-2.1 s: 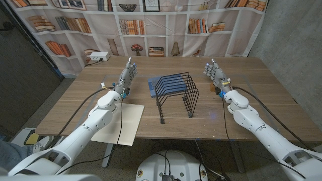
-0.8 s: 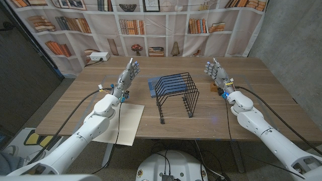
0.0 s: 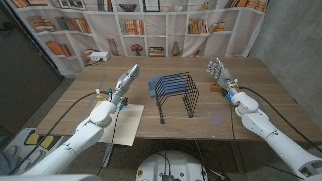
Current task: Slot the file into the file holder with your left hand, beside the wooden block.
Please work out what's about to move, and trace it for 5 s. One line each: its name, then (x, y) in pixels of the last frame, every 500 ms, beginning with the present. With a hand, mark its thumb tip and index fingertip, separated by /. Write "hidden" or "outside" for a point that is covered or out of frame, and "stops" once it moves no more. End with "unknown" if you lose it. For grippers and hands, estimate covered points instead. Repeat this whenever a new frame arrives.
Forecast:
left robot hand: (137, 65)/(138, 66) (135, 72)/(134, 70) (134, 77)/(131, 73) (133, 84)/(129, 78) (132, 91)/(126, 82) (132, 97)/(123, 87) (131, 104)/(120, 92) (135, 111)/(122, 96) (131, 117)/(117, 101) (125, 127)/(112, 108) (120, 134)/(110, 111)

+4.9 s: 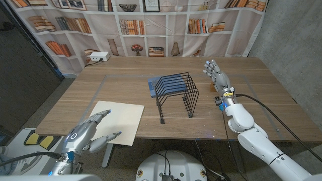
left robot hand: (121, 133)/(111, 111) (115, 139)/(108, 114) (107, 143)/(107, 118) (104, 148)/(105, 121) (105, 150)/(105, 125) (106, 150)/(107, 128) (106, 150)/(109, 131) (107, 148)/(108, 129) (112, 143)/(112, 127) (114, 141)/(116, 127) (115, 139)/(118, 131)
right robot hand: (213, 60)/(207, 62) (212, 60)/(206, 62) (211, 60)/(205, 61) (211, 60)/(206, 61) (212, 60)/(206, 60) (213, 60)/(206, 61) (213, 61)/(206, 61) (211, 63)/(204, 63) (210, 64)/(204, 64) stops

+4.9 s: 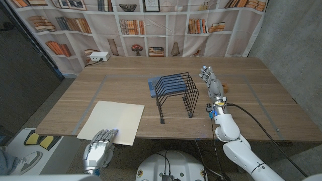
cream paper file folder: (113, 122) (114, 122) (114, 122) (114, 121) (112, 118) (110, 116) (105, 112) (108, 106) (110, 99) (113, 93) (115, 85)
left robot hand: (115, 140)/(118, 130) (115, 137)/(118, 132) (116, 136)/(118, 132) (114, 133)/(116, 130) (112, 128)/(115, 125) (109, 122)/(112, 120) (106, 114)/(108, 112) (106, 105)/(107, 101) (106, 96)/(106, 90) (107, 87)/(107, 80) (109, 78)/(109, 71)

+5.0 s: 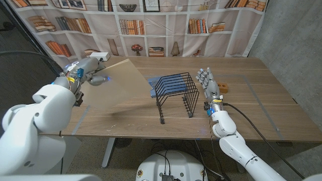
cream paper file folder: (115, 85) (118, 74) (121, 64) (124, 56) (130, 55) (136, 53) (136, 49) (139, 50) (143, 52) (145, 54) (147, 56)
left robot hand: (109, 78)/(109, 71) (112, 67)/(112, 59) (116, 57)/(115, 49) (119, 50)/(118, 40) (125, 48)/(123, 39) (131, 47)/(128, 37) (130, 43)/(128, 32) (134, 44)/(132, 33) (137, 46)/(135, 35) (140, 47)/(138, 37) (142, 49)/(140, 38)
right robot hand: (208, 68)/(201, 69) (208, 68)/(201, 70) (208, 68)/(200, 70) (207, 67)/(199, 69) (208, 64)/(200, 67) (208, 62)/(200, 65) (210, 61)/(201, 65) (212, 62)/(203, 66) stops

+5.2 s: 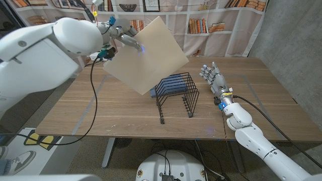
cream paper file folder: (147, 56) (148, 57) (152, 58) (156, 58) (159, 58) (163, 59) (168, 62) (169, 65) (172, 67) (174, 70) (174, 74)
left robot hand: (142, 50)/(141, 39) (144, 50)/(142, 40) (148, 50)/(147, 40) (153, 49)/(152, 39) (157, 49)/(157, 39) (163, 49)/(164, 40) (170, 53)/(171, 43) (173, 56)/(174, 46) (176, 58)/(178, 50) (178, 62)/(180, 54) (178, 67)/(180, 59)
right robot hand: (213, 62)/(205, 66) (214, 62)/(205, 66) (216, 63)/(207, 66) (219, 64)/(209, 66) (222, 65)/(212, 67) (226, 66)/(215, 68) (230, 68)/(219, 70) (232, 69)/(221, 71) stops

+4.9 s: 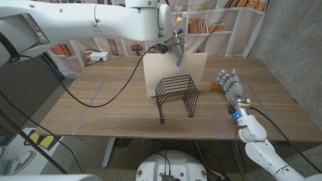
cream paper file folder: (174, 73) (175, 77) (176, 79) (176, 80) (177, 81) (177, 81) (177, 81) (178, 81) stops
left robot hand: (178, 66)/(180, 58) (178, 70)/(180, 62) (179, 73)/(181, 65) (180, 74)/(182, 67) (180, 75)/(182, 67) (180, 75)/(182, 67) (180, 74)/(180, 67) (180, 72)/(178, 67) (182, 70)/(177, 65) (184, 68)/(177, 64) (187, 66)/(177, 62)

